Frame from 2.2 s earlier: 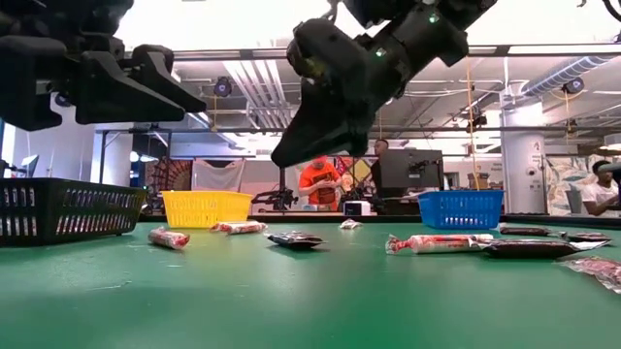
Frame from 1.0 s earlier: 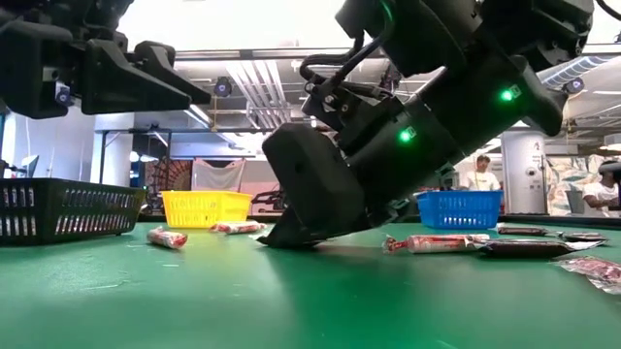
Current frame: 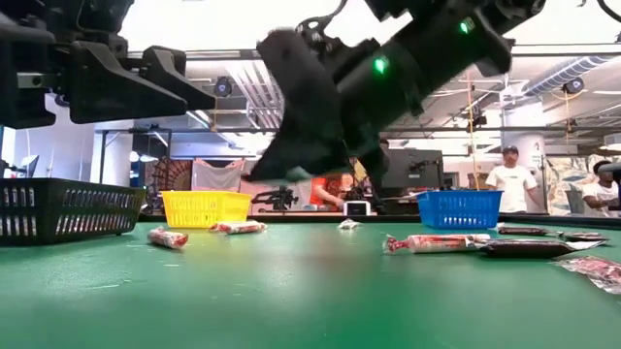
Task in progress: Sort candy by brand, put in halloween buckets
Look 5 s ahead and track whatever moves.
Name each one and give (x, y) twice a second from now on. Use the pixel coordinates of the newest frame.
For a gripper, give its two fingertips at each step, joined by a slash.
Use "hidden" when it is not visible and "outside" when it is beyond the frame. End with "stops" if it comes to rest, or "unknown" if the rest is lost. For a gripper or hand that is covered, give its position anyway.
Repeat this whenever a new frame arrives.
dark Hershey's chocolate bar: (277, 172) (251, 126) (236, 99) (237, 95) (231, 106) (215, 149) (208, 175) hidden hidden hidden hidden
left gripper: (186, 107)/(215, 103) (192, 101)/(212, 91) (200, 96)/(210, 86) (212, 97)/(214, 92) (215, 116)/(217, 111) (204, 151)/(207, 147) (201, 167)/(205, 164) (207, 132)/(212, 129) (212, 97)/(217, 93) (213, 101)/(217, 97) (214, 104)/(218, 100)
right gripper: (250, 178)/(256, 174) (224, 121)/(236, 136) (209, 87)/(223, 112) (221, 72)/(238, 103) (261, 42)/(279, 78) (292, 46)/(309, 72) (301, 76)/(319, 99) (338, 111)/(361, 131) (405, 158)/(434, 171) (473, 193)/(506, 200) (541, 228)/(578, 230)

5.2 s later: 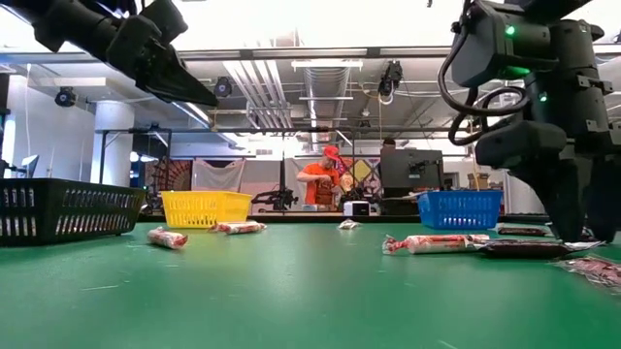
dark Hershey's chocolate bar: (579, 235) (549, 230) (437, 181) (358, 101) (320, 74) (307, 83) (295, 92) (228, 147) (218, 170) hidden hidden
left gripper: (214, 106)/(218, 102) (224, 111)/(228, 107) (235, 110)/(239, 106) (269, 71)/(271, 68) (282, 68)/(284, 63) (281, 88)/(283, 81) (280, 108)/(282, 99) (214, 147)/(219, 142) (202, 168)/(207, 163) (200, 164)/(205, 161) (206, 106)/(210, 102)
right gripper: (569, 242)/(607, 241) (563, 241)/(572, 240) (454, 186)/(462, 183) (373, 107)/(377, 97) (338, 63)/(342, 60) (333, 43)/(339, 55) (329, 23)/(336, 50) (326, 33)/(336, 63) (327, 38)/(337, 68) (330, 45)/(341, 74) (333, 76)/(346, 95)

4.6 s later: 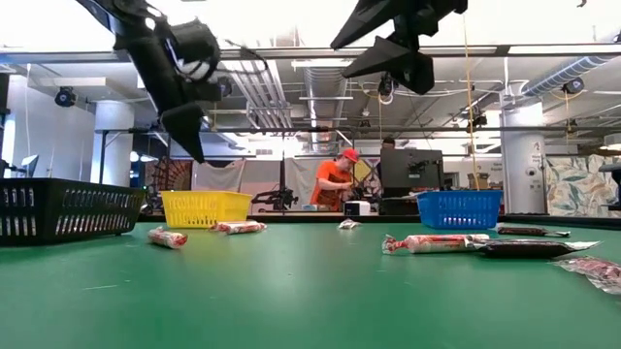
red candy in clear wrapper: (349, 224) (349, 224) (349, 224) (349, 224) (348, 224) (339, 224) (311, 186) (266, 120) (247, 102) (215, 106) (118, 139)
left gripper: (200, 163)/(204, 160) (207, 92)/(211, 87) (185, 69)/(190, 64) (181, 77)/(186, 72) (182, 80)/(187, 76) (183, 88)/(188, 84) (193, 87)/(196, 82) (215, 78)/(219, 74) (220, 94)/(237, 91) (202, 105)/(205, 99) (102, 136)/(109, 132)
right gripper: (331, 47)/(343, 76) (334, 83)/(347, 100) (332, 141)/(346, 149) (336, 200)/(356, 199) (337, 223)/(355, 222) (336, 227)/(343, 226) (315, 189)/(322, 188) (277, 122)/(285, 120) (257, 100)/(265, 97) (253, 86)/(262, 92) (254, 44)/(262, 78)

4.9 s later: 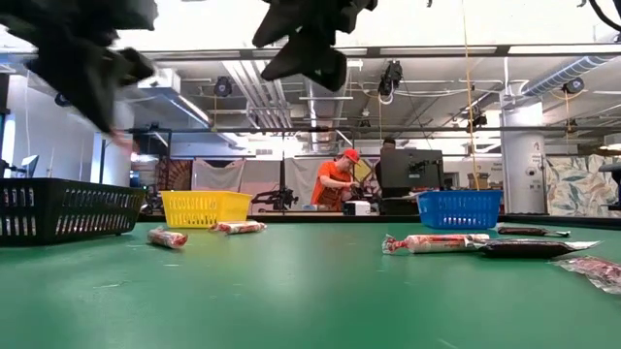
Smarties candy roll: (168, 238) (168, 238) (168, 238) (168, 238) (168, 238) (168, 238) (173, 236) (228, 223) (348, 197) (443, 177) hidden
left gripper: (108, 134)/(114, 130) (79, 147)/(89, 143) (61, 155)/(77, 149) (86, 96)/(108, 95) (104, 57)/(128, 57) (109, 51)/(131, 51) (116, 55)/(135, 54) (122, 58)/(138, 57) (123, 56)/(140, 55) (124, 55)/(142, 54) (131, 47)/(152, 45)
right gripper: (254, 44)/(262, 78) (252, 47)/(261, 81) (251, 50)/(260, 83) (246, 93)/(258, 112) (208, 161)/(229, 167) (160, 232)/(185, 229) (174, 241)/(186, 238) (235, 226)/(242, 224) (351, 199)/(357, 198) (443, 178)/(451, 176) (429, 162)/(440, 163)

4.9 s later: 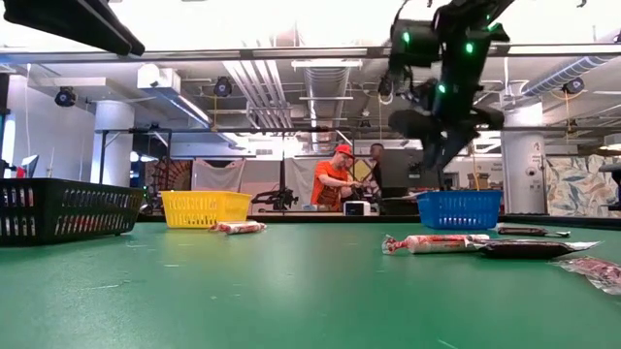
dark Hershey's chocolate bar: (535, 249) (535, 249) (535, 249) (535, 249) (489, 207) (414, 136) (339, 65) (288, 63) (254, 107) (220, 151) hidden
left gripper: (126, 53)/(144, 52) (151, 19)/(184, 15) (186, 15)/(213, 13) (206, 17)/(226, 18) (226, 19)/(242, 19) (253, 25)/(263, 22) (280, 32)/(285, 26) (274, 60)/(276, 53) (245, 101)/(249, 96) (216, 143)/(221, 139) (211, 163)/(216, 160)
right gripper: (426, 169)/(438, 170) (440, 137)/(448, 135) (497, 147)/(506, 146) (526, 215)/(546, 221) (481, 213)/(503, 219) (412, 152)/(426, 151) (343, 91)/(349, 83) (317, 65)/(321, 59) (319, 61)/(325, 63) (321, 57)/(330, 68) (322, 70)/(333, 81)

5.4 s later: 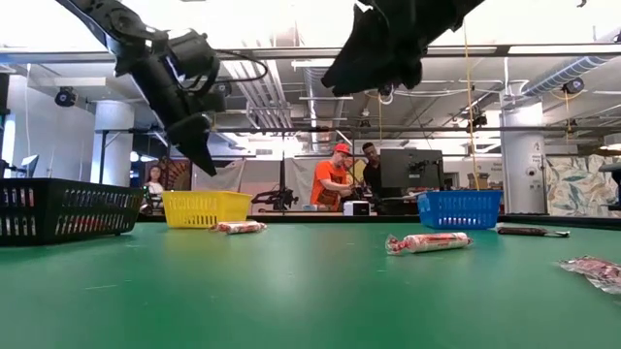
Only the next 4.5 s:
Smarties candy roll: (431, 242) (431, 242) (431, 242) (433, 242) (437, 242) (439, 213) (441, 184) hidden hidden hidden
left gripper: (212, 175)/(216, 173) (216, 129)/(220, 125) (220, 83)/(224, 78) (222, 75)/(226, 70) stops
right gripper: (322, 84)/(335, 94) (367, 139)/(382, 146) (412, 194)/(428, 199) (429, 221)/(442, 227) (440, 242)/(447, 249) (440, 214)/(446, 218) (440, 185)/(445, 186) (432, 173)/(441, 172) (450, 153)/(471, 149) (506, 173)/(522, 171)

